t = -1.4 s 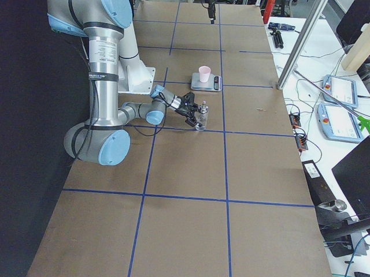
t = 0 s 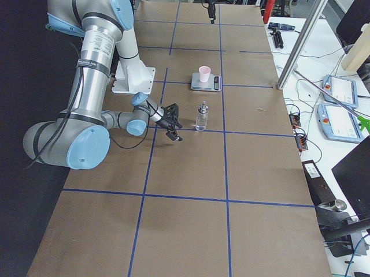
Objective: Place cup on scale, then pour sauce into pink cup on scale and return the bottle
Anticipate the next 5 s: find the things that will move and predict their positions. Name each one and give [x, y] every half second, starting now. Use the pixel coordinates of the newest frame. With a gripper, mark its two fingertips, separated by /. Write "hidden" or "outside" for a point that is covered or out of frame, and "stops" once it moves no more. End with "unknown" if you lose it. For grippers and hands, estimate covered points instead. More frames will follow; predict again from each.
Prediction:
robot's left gripper: [214, 21]/[213, 25] [215, 22]/[213, 26] [219, 19]/[217, 23] [228, 6]/[224, 12] [225, 4]/[221, 8] [217, 1]/[215, 6] outside/[213, 4] outside/[211, 4] stops
robot's right gripper: [182, 128]/[182, 140] [182, 141]/[182, 152] [189, 162]/[191, 177] [195, 177]/[199, 196] [208, 171]/[214, 191] [207, 169]/[212, 189] [194, 175]/[199, 195] [189, 178]/[194, 198] [188, 179]/[193, 198] [191, 174]/[196, 193] [190, 175]/[196, 194]

